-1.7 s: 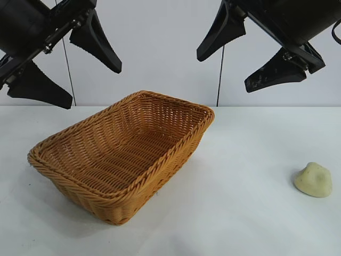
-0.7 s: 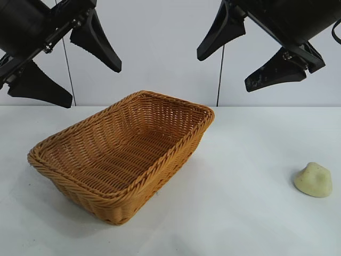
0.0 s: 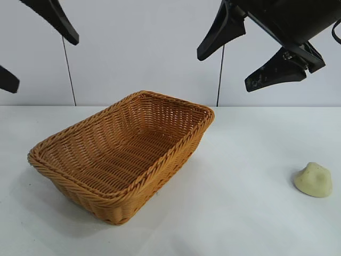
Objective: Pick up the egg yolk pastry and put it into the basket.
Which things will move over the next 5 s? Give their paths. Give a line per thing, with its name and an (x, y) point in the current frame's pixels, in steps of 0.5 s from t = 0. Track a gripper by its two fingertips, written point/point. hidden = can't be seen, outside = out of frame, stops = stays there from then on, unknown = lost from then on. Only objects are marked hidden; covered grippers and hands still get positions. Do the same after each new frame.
brown wicker basket: (121, 155) (121, 155) (121, 155) (121, 155) (121, 155) (121, 155) (128, 153) (139, 150) (138, 129) (139, 121) (151, 143)
robot's left gripper: (24, 80)/(63, 51) outside/(37, 72) (13, 150)/(59, 122) (42, 185)/(82, 160) (74, 207)/(107, 180) (70, 203)/(102, 177) (75, 201)/(93, 187) (82, 195)/(86, 191) (62, 152)/(66, 149) (55, 130)/(60, 128) (66, 141)/(70, 139)

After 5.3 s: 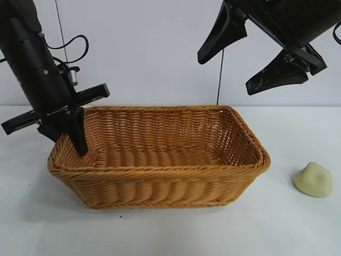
robot's left gripper: (79, 159)/(83, 158) (79, 160)/(83, 159) (69, 162)/(95, 154) (52, 91)/(82, 84) outside/(4, 76) outside outside stops
robot's right gripper: (214, 74)/(245, 92) (214, 75)/(245, 92) (214, 75)/(246, 92) (214, 76)/(246, 94) (214, 76)/(246, 94) (214, 76)/(246, 94) (214, 76)/(246, 94) (214, 77)/(246, 94) (234, 74)/(268, 86) (312, 96)/outside (308, 146)/outside

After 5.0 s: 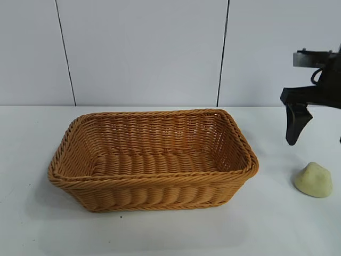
pale yellow egg yolk pastry: (313, 180) (313, 180) (315, 146) (304, 81) (250, 100) (194, 131) (152, 157) (150, 162) stops
robot's right gripper: (308, 146)/outside (303, 186)/(334, 186) (318, 167)/(326, 167) (306, 82)/(314, 82) (202, 82)/(210, 81) (151, 131)/(159, 130) (149, 158)/(161, 155) (141, 122)/(172, 117) (187, 74)/(217, 71) (288, 66)/(319, 64) (315, 81)/outside

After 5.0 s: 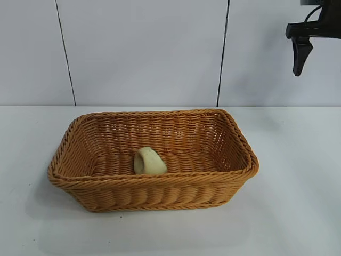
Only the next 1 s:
robot's right gripper: (314, 77)/outside outside outside

